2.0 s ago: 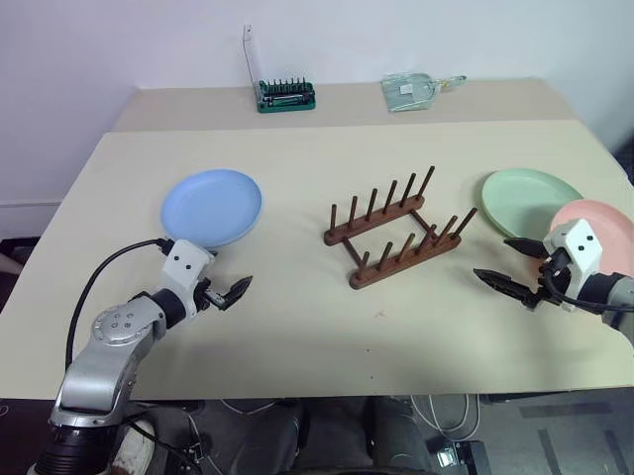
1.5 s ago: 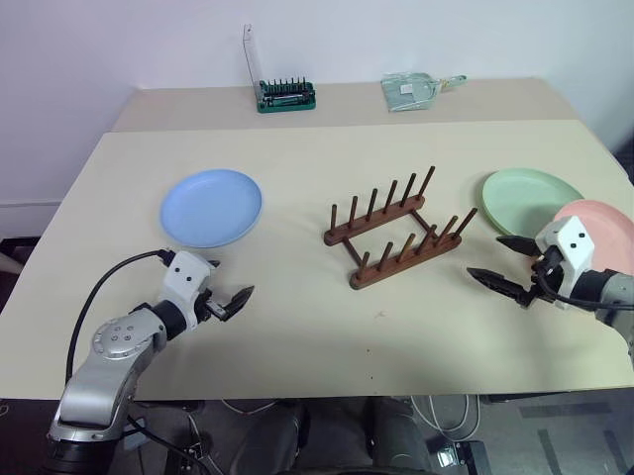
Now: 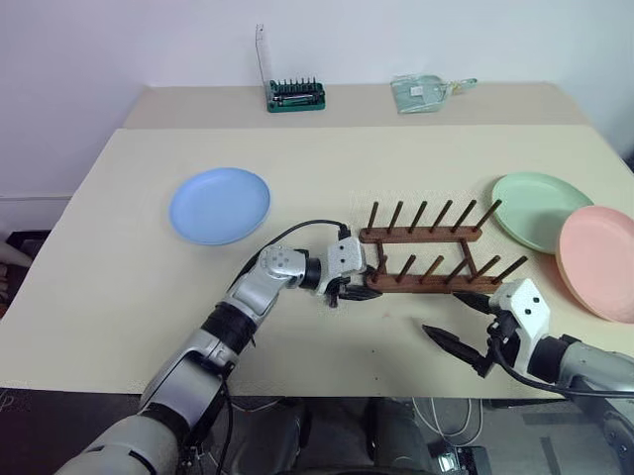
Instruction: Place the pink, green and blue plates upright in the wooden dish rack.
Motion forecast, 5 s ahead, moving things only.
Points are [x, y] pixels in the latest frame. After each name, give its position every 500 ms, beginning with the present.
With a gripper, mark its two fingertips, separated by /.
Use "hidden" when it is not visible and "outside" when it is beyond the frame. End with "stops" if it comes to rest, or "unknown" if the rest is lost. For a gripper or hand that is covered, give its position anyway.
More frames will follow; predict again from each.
wooden dish rack: [435, 252] [426, 248] [423, 235] [421, 219] [419, 219] [416, 218] [425, 221] [431, 220] [429, 220] [431, 221] [423, 218]
pink plate: [612, 262] [601, 256] [601, 256] [605, 257] [604, 256] [580, 142] [506, 126] [515, 124] [512, 148] [507, 189] [497, 185]
left gripper: [377, 271]/[383, 294] [364, 275]/[369, 291] [376, 276]/[378, 281] [371, 259]/[374, 262] [376, 267]/[379, 271] [372, 267]/[375, 271] [362, 259]/[364, 262] stops
right gripper: [421, 325]/[453, 293] [453, 308]/[465, 296] [462, 279]/[469, 272] [489, 273]/[500, 259] [546, 289]/[551, 272] [550, 186]/[574, 178] [500, 151]/[513, 149] [518, 141]/[528, 140] [509, 158]/[519, 157] [513, 145]/[540, 141] [514, 201]/[529, 188]

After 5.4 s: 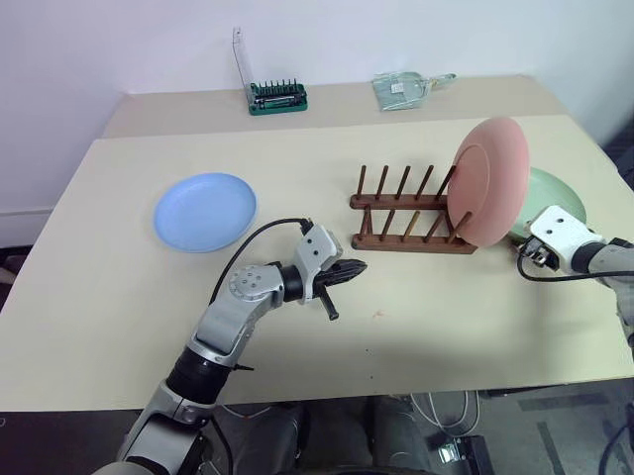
green plate: [531, 205] [614, 104] [519, 59] [462, 110] [439, 165] [433, 178] [434, 179] [436, 180] [437, 180] [437, 180] [430, 178]
blue plate: [205, 212] [201, 214] [203, 212] [205, 212] [205, 212] [202, 211] [202, 210] [207, 210] [218, 208] [264, 170] [310, 128]
left gripper: [366, 262]/[368, 266] [366, 265]/[368, 269] [358, 264]/[360, 268] [358, 264]/[360, 268] [350, 252]/[356, 260] [289, 207]/[309, 229] [198, 215]/[197, 234] [181, 216]/[176, 235] [178, 217]/[176, 226] [214, 173]/[214, 179] [246, 119]/[246, 127]
right gripper: [514, 245]/[521, 227] [595, 143]/[606, 139] [517, 76]/[529, 74] [462, 112]/[473, 110] [444, 136]/[458, 130] [447, 121]/[479, 93] [358, 214]/[375, 175] [343, 241]/[356, 202] [344, 239]/[354, 201] [327, 231]/[346, 173] [312, 211]/[313, 172]

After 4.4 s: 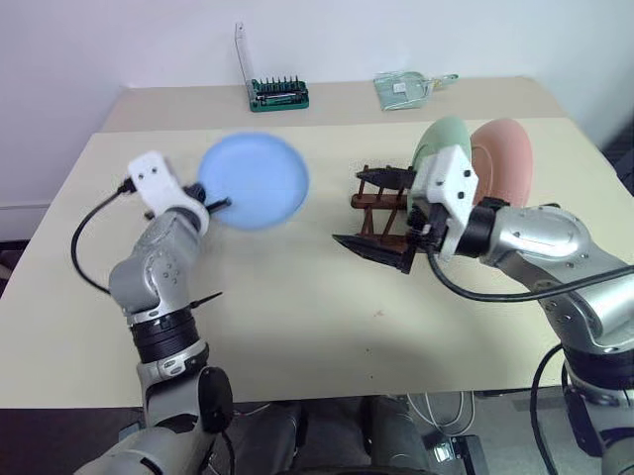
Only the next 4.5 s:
wooden dish rack: [417, 216] [407, 213] [406, 213] [405, 213] [402, 213] [402, 213] [403, 213] [403, 213] [407, 214] [411, 215]
pink plate: [490, 183] [479, 179] [478, 179] [477, 179] [474, 178] [474, 178] [475, 178] [475, 178] [479, 180] [484, 182]
green plate: [439, 180] [430, 178] [429, 178] [428, 178] [425, 177] [424, 177] [425, 177] [426, 177] [428, 178] [431, 179]
blue plate: [253, 180] [310, 129] [308, 128] [306, 127] [336, 104] [377, 87] [372, 133] [373, 168] [376, 176] [380, 177]
left gripper: [205, 186]/[205, 191] [249, 123]/[250, 129] [236, 104]/[233, 121] [224, 85]/[215, 112] [201, 107]/[216, 160] [276, 230]/[308, 256] [283, 230]/[314, 258] [286, 232]/[317, 261] [271, 242]/[302, 269] [252, 253]/[281, 279]
right gripper: [331, 236]/[355, 174] [311, 212]/[313, 169] [314, 208]/[314, 182] [317, 204]/[316, 195] [344, 153]/[346, 149] [386, 84]/[394, 81] [380, 107]/[389, 105] [379, 95]/[395, 92] [423, 168]/[447, 154] [477, 264]/[511, 236]

